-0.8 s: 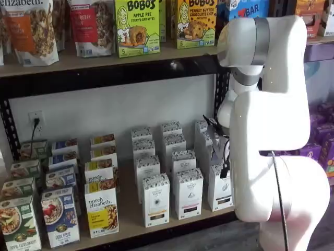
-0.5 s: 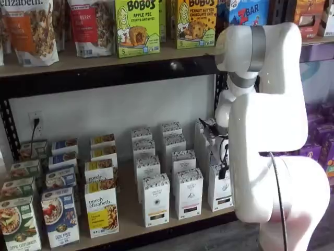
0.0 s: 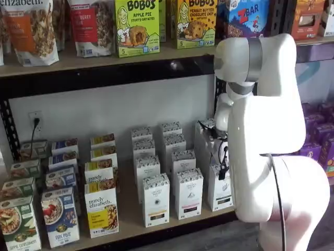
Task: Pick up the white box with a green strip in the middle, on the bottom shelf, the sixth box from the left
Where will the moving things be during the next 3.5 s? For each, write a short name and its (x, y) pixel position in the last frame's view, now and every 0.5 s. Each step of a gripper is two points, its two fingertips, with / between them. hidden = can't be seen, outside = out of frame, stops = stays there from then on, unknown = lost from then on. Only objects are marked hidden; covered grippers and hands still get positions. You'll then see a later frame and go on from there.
white box with green strip: (222, 187) (222, 187) (222, 187) (222, 187) (223, 187) (223, 188) (223, 190) (222, 194)
robot gripper: (221, 180)/(225, 170) (222, 183)/(224, 172) (222, 184)/(223, 174) (222, 184)/(222, 176) (222, 183)/(222, 177) (222, 184)/(222, 177) (222, 187)/(222, 180) (222, 190)/(222, 183)

